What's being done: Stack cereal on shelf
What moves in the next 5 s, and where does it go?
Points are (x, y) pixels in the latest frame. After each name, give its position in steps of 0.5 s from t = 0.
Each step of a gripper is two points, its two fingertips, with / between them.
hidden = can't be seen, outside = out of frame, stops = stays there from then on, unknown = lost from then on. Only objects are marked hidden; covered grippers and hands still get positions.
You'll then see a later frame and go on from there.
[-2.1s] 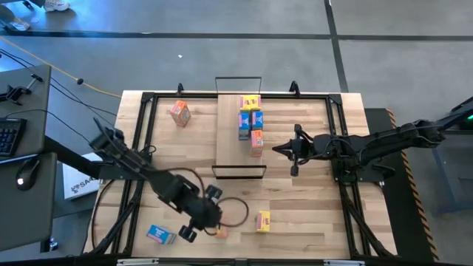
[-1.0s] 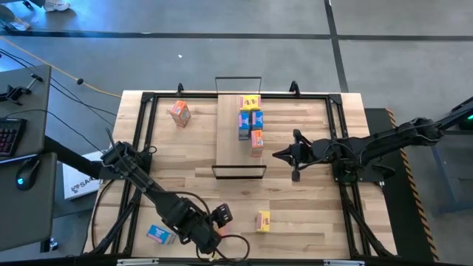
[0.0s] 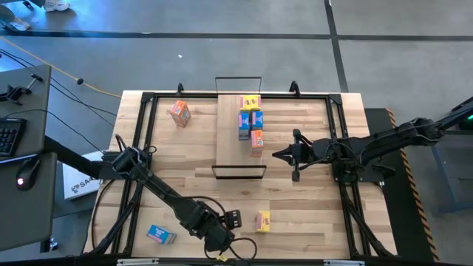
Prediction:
orange cereal box: hidden hidden (225, 212) (226, 170) (228, 128) (226, 128) (224, 138) (223, 144) stops
robot's left gripper: (231, 222)/(217, 224) (228, 219)/(217, 222) (225, 204)/(217, 207) (227, 159)/(222, 165) (215, 116)/(219, 124) (214, 130)/(219, 135) (211, 134)/(217, 139) (216, 140)/(222, 145) (215, 139)/(224, 145) (215, 136)/(224, 146) (214, 139)/(216, 144)

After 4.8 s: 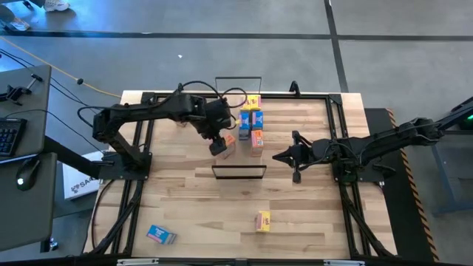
orange cereal box: (226, 146) (225, 146) (226, 146) (229, 149) (236, 149) (236, 148) (237, 148) (238, 147) (243, 147) stops
robot's left gripper: (219, 136)/(223, 147) (211, 139)/(211, 140) (219, 144)/(219, 144) (221, 151)/(221, 151) (231, 153)/(231, 153) (231, 149)/(231, 149) (226, 140)/(226, 140) (228, 147)/(228, 147) (235, 145)/(235, 145) (238, 148)/(238, 148) (240, 149)/(240, 149)

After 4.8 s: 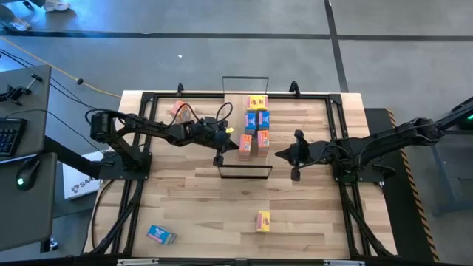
robot's left gripper: (239, 148)/(239, 148) (240, 143)/(240, 143) (234, 139)/(234, 139) (242, 154)/(242, 154) (246, 151)/(246, 151) (252, 148)/(252, 148) (235, 137)/(235, 137) (236, 144)/(236, 144) (242, 146)/(242, 146) (243, 145)/(243, 145) (242, 142)/(242, 142)
robot's right gripper: (275, 155)/(275, 155) (275, 153)/(275, 153) (275, 153)/(275, 153) (274, 153)/(274, 153) (274, 154)/(274, 154) (274, 154)/(274, 154) (272, 151)/(272, 151) (267, 149)/(267, 149) (267, 149)/(267, 149) (267, 148)/(267, 148) (269, 141)/(269, 141)

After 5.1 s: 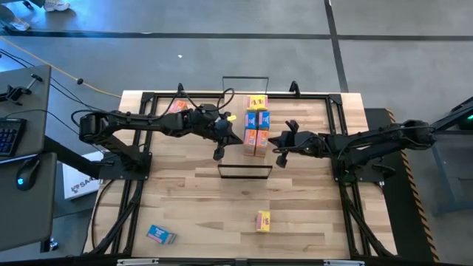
yellow cereal box: (263, 221) (263, 221) (263, 221) hidden hidden (263, 221) (263, 221) (261, 221) (259, 221) (243, 204) (231, 147)
robot's left gripper: (242, 142)/(242, 142) (239, 141)/(239, 141) (221, 131)/(221, 131) (215, 134)/(215, 134) (213, 131)/(213, 131) (213, 131)/(213, 131) (213, 131)/(213, 131) (213, 131)/(213, 131) (213, 130)/(213, 130) (212, 124)/(212, 124) (211, 120)/(211, 120)
robot's right gripper: (268, 140)/(268, 140) (269, 140)/(269, 140) (274, 161)/(275, 159) (260, 213)/(275, 207) (254, 224)/(272, 223) (252, 221)/(267, 220) (254, 221)/(266, 220) (258, 221)/(268, 220) (258, 220)/(266, 219) (243, 206)/(251, 204) (234, 141)/(241, 138)

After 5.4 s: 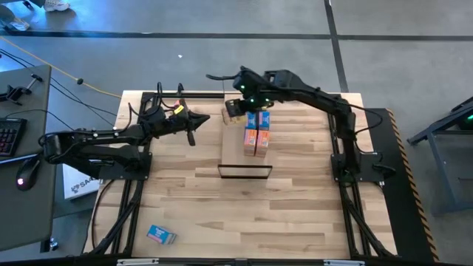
yellow cereal box: (234, 116) (232, 120) (235, 124) (235, 126) hidden hidden hidden hidden hidden hidden hidden
robot's right gripper: (236, 113)/(243, 111) (232, 117)/(239, 115) (231, 116)/(240, 114) (229, 110)/(239, 107) (236, 128)/(236, 128) (235, 131)/(235, 131) (231, 118)/(231, 118) (231, 120)/(231, 120) (232, 113)/(232, 113) (235, 114)/(235, 114) (239, 113)/(239, 113)

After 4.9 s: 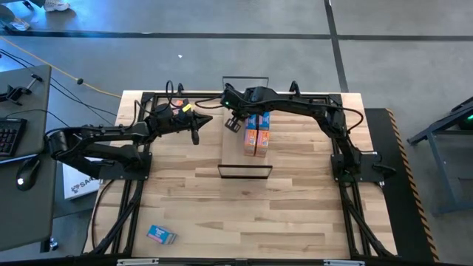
blue cereal box: (161, 236) (161, 236) (161, 236) (161, 236) (161, 236) (161, 236) (161, 235) (162, 234) (172, 212) (196, 158) (218, 131)
robot's left gripper: (212, 117)/(212, 117) (212, 117)/(212, 117) (212, 119)/(212, 119) (214, 126)/(214, 126) (203, 168)/(202, 172) (174, 208)/(170, 224) (162, 226)/(158, 243) (164, 226)/(161, 240) (170, 218)/(169, 227) (179, 151)/(185, 156) (210, 116)/(216, 118)
robot's right gripper: (238, 113)/(238, 113) (236, 114)/(236, 114) (227, 127)/(227, 127) (257, 133)/(257, 133) (277, 138)/(277, 138) (278, 139)/(278, 139) stops

